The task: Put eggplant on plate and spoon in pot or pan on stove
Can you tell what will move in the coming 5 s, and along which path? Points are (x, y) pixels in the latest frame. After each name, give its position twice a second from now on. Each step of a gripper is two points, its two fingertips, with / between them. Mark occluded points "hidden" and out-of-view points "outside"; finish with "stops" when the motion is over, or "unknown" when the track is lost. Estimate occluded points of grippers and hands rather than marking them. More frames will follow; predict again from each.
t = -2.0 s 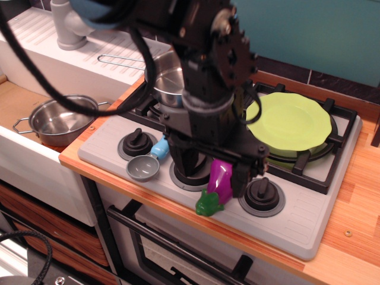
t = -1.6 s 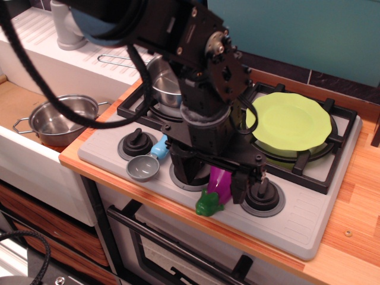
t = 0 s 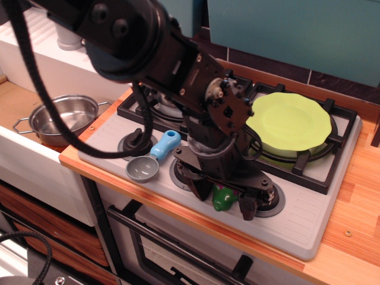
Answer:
purple toy eggplant: (227, 180) (227, 181) (217, 186) (219, 154) (234, 120) (251, 93) (270, 95) (276, 101) (266, 115) stops
black robot gripper: (203, 200)/(248, 219) (205, 203)/(241, 216) (198, 208)/(226, 218) (200, 177)/(229, 185) (214, 142)/(243, 150) (231, 115)/(260, 123) (252, 116)/(279, 124) (258, 118)/(291, 126) (246, 117)/(298, 129) (237, 107)/(292, 120) (211, 99)/(264, 114)

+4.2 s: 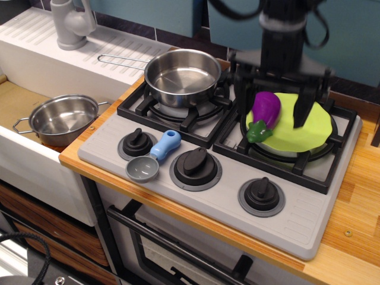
grey spoon with blue handle: (153, 157) (153, 157) (153, 157) (153, 157) (153, 157) (153, 157) (153, 157) (153, 157) (151, 163) (155, 124) (158, 86)
black robot gripper: (243, 116)/(297, 128) (234, 101)/(288, 115) (190, 99)/(243, 116) (148, 111)/(196, 130) (143, 120)/(186, 139) (146, 128)/(185, 145) (148, 135)/(185, 151) (148, 134)/(184, 151) (151, 150)/(173, 159) (155, 113)/(177, 121) (158, 76)/(181, 83)

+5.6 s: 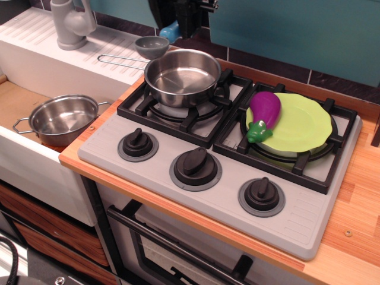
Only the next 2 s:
grey spoon with blue handle: (163, 39) (171, 42) (177, 67) (179, 80) (179, 80)
black robot gripper: (163, 31)/(186, 38) (169, 33)/(192, 40) (167, 39)/(199, 48) (172, 43)/(213, 53) (184, 55)/(234, 66)

